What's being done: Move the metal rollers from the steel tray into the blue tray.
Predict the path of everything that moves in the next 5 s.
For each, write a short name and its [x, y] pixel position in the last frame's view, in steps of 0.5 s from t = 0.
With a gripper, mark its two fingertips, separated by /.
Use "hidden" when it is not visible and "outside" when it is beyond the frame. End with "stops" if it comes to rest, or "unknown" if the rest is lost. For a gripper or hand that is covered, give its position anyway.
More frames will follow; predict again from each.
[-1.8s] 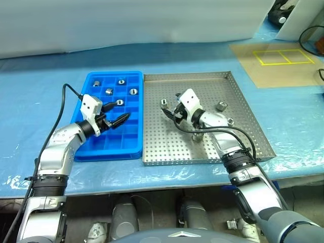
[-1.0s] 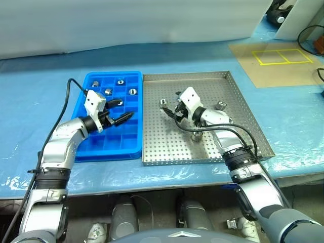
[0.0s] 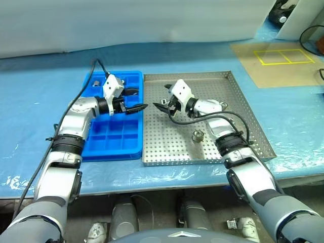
metal roller: [164, 104] [161, 104] [158, 105] [155, 104] [154, 103] [153, 102] [146, 101] [125, 100] [100, 115] [85, 121] [90, 123]
metal roller: [198, 136] [195, 135] [192, 134] [190, 134] [189, 133] [189, 133] [192, 135] [197, 137] [202, 139] [205, 140] [205, 139]
metal roller: [222, 106] hidden hidden hidden hidden hidden hidden hidden hidden [234, 110] [233, 110]
metal roller: [230, 123] hidden hidden hidden hidden hidden hidden [227, 123] [235, 126] [240, 128] [240, 128]
left gripper: [139, 91]/[148, 105] [146, 95]/[154, 108] [152, 99]/[160, 110] [154, 100]/[162, 110] [152, 101]/[158, 108] [151, 100]/[157, 107] [145, 98]/[150, 106] [125, 95]/[128, 105] [99, 111]/[106, 119] [83, 116]/[92, 124] [87, 110]/[99, 119]
right gripper: [153, 103]/[164, 86] [164, 111]/[175, 92] [174, 119]/[185, 98] [180, 121]/[191, 100] [180, 120]/[191, 99] [180, 119]/[190, 98] [170, 115]/[179, 93] [151, 111]/[157, 88] [136, 117]/[139, 92] [129, 120]/[129, 95] [132, 119]/[134, 94]

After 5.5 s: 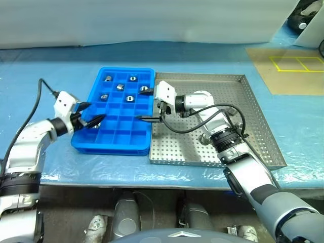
metal roller: [95, 124] [86, 129] [74, 135] [65, 142] [57, 149] [56, 149] [56, 149] [64, 143] [79, 133] [89, 126] [88, 127]
metal roller: [205, 139] [197, 136] [187, 133] [181, 131] [175, 130] [167, 119] [158, 107] [136, 103] [117, 105] [105, 109] [105, 113]
metal roller: hidden hidden [172, 97] hidden [155, 97] [155, 97] [155, 97] [157, 97] hidden hidden hidden
metal roller: [232, 110] [222, 106] [208, 102] [199, 100] [191, 98] [192, 98] [192, 98] [194, 98] hidden hidden hidden
metal roller: [239, 128] [228, 123] [215, 117] [207, 114] [200, 112] [200, 112] [200, 112] [201, 113] hidden hidden hidden
left gripper: [92, 103]/[106, 115] [137, 101]/[146, 116] [183, 105]/[186, 123] [186, 116]/[188, 133] [184, 123]/[188, 140] [176, 112]/[180, 126] [168, 102]/[171, 112] [144, 98]/[149, 107] [123, 99]/[129, 107] [110, 103]/[117, 111] [122, 93]/[131, 105]
right gripper: [135, 117]/[138, 93] [161, 117]/[168, 94] [187, 116]/[200, 96] [194, 126]/[208, 107] [197, 135]/[213, 117] [190, 129]/[204, 110] [183, 122]/[195, 103] [168, 118]/[177, 97] [154, 117]/[160, 95] [145, 116]/[150, 93] [149, 115]/[154, 92]

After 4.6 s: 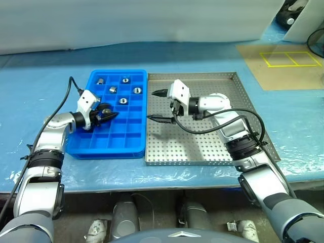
metal roller: [88, 127] [88, 127] [82, 130] [73, 136] [66, 142] [55, 150] [48, 157] stops
metal roller: [106, 112] [105, 113] hidden [88, 123] [82, 126] [72, 133] [64, 138] stops
metal roller: hidden hidden [178, 98] hidden [163, 96] [154, 97] [147, 97] [148, 97] hidden hidden hidden
metal roller: hidden hidden hidden [206, 101] [201, 99] hidden [184, 96] hidden [184, 95] stops
metal roller: hidden hidden [222, 121] [215, 117] [209, 114] [199, 111] hidden [194, 109] stops
left gripper: [111, 105]/[119, 113] [124, 90]/[134, 103] [152, 83]/[163, 98] [173, 90]/[185, 105] [186, 94]/[198, 109] [200, 101]/[213, 116] [206, 119]/[213, 138] [199, 101]/[211, 115] [158, 83]/[174, 87] [146, 89]/[163, 93] [141, 94]/[157, 97]
right gripper: [147, 116]/[151, 94] [149, 114]/[155, 91] [163, 110]/[173, 89] [183, 113]/[198, 95] [191, 116]/[207, 98] [199, 121]/[217, 103] [206, 123]/[225, 107] [205, 123]/[225, 107] [200, 123]/[220, 106] stops

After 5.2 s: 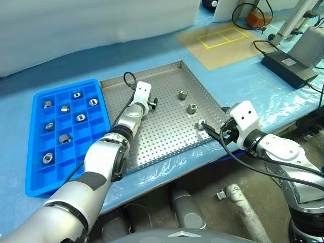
metal roller: [48, 158] [48, 158] [48, 158] [50, 157] [66, 144] [90, 127] [93, 124] [91, 124] [92, 124] [88, 126] [79, 131]
metal roller: [64, 139] [64, 139] [64, 139] [66, 137] [83, 127] [106, 113] [109, 112] [108, 113] [108, 113] [109, 112] hidden
metal roller: hidden hidden hidden [149, 88] [134, 86] [105, 99] [93, 119] [100, 136] [104, 138] [105, 139] hidden
metal roller: [183, 95] [183, 95] [183, 95] [185, 95] [187, 95] hidden [231, 107] [229, 107] [229, 107] [229, 107] hidden
metal roller: [192, 109] [192, 109] [192, 109] [194, 109] [196, 109] hidden [238, 124] [236, 124] [235, 124] [235, 125] hidden
left gripper: [141, 95]/[156, 98] [144, 95]/[154, 98] [145, 95]/[154, 98] [145, 86]/[153, 90] [131, 84]/[140, 91] [101, 98]/[112, 105] [88, 119]/[100, 124] [95, 133]/[106, 140] [101, 121]/[113, 133] [129, 104]/[141, 119] [172, 94]/[181, 112]
right gripper: [201, 123]/[221, 108] [200, 119]/[221, 104] [200, 117]/[222, 102] [193, 110]/[212, 94] [170, 103]/[184, 84] [143, 108]/[151, 86] [135, 114]/[140, 91] [137, 114]/[142, 92] [139, 113]/[145, 91] [157, 108]/[168, 90] [194, 100]/[211, 89]

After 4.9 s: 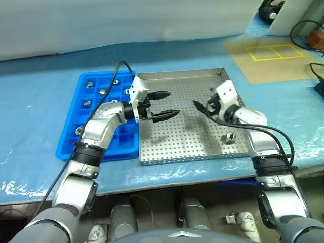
metal roller: [80, 131] [75, 134] [76, 134] [77, 133] [77, 133] [76, 134] hidden [92, 124] [91, 124] hidden hidden
metal roller: hidden [90, 121] [92, 120] [94, 119] [94, 119] [92, 120] hidden [108, 112] stops
metal roller: hidden hidden hidden hidden hidden hidden [94, 144] [103, 139] stops
metal roller: hidden [211, 102] [213, 102] [214, 101] [214, 100] [211, 88] [161, 89] [142, 103] [140, 105] [137, 111] [139, 111]
metal roller: hidden [215, 117] [218, 118] [219, 118] [219, 118] [219, 118] hidden [237, 125] [236, 125] [235, 124] hidden
left gripper: [171, 93]/[180, 111] [174, 96]/[182, 114] [171, 99]/[180, 116] [171, 99]/[179, 117] [171, 99]/[179, 117] [168, 98]/[177, 115] [136, 96]/[145, 116] [106, 107]/[120, 125] [102, 105]/[117, 123] [91, 100]/[108, 115] [121, 98]/[132, 116]
right gripper: [193, 100]/[210, 89] [199, 97]/[214, 89] [199, 97]/[213, 88] [200, 101]/[214, 92] [205, 100]/[214, 94] [200, 89]/[210, 83] [152, 92]/[157, 83] [135, 107]/[138, 98] [133, 108]/[136, 100] [134, 106]/[143, 92] [163, 92]/[172, 76]

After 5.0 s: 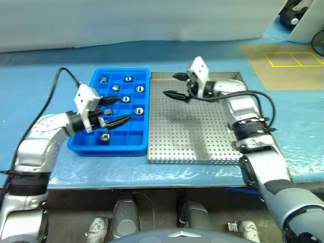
metal roller: hidden [78, 133] [71, 137] [72, 137] [73, 136] hidden hidden [90, 124] stops
metal roller: [108, 112] hidden [86, 123] [88, 121] [88, 121] hidden hidden [106, 112] stops
metal roller: [105, 137] hidden hidden hidden hidden [85, 149] [93, 144] [102, 138] stops
metal roller: hidden [218, 118] [212, 115] [214, 115] [215, 114] [200, 99] [166, 108] [131, 118] [124, 120] [122, 121] [120, 123]
left gripper: [121, 98]/[132, 116] [176, 98]/[181, 117] [178, 102]/[183, 122] [173, 104]/[179, 124] [169, 103]/[175, 122] [144, 99]/[152, 118] [118, 107]/[131, 124] [91, 114]/[109, 130] [89, 114]/[107, 130] [92, 114]/[110, 129] [95, 113]/[112, 129]
right gripper: [163, 92]/[172, 76] [204, 109]/[217, 96] [207, 115]/[222, 104] [206, 116]/[219, 107] [208, 116]/[218, 109] [191, 102]/[200, 94] [157, 113]/[163, 104] [123, 124]/[126, 113] [116, 125]/[119, 113] [114, 125]/[118, 110] [111, 125]/[117, 108]

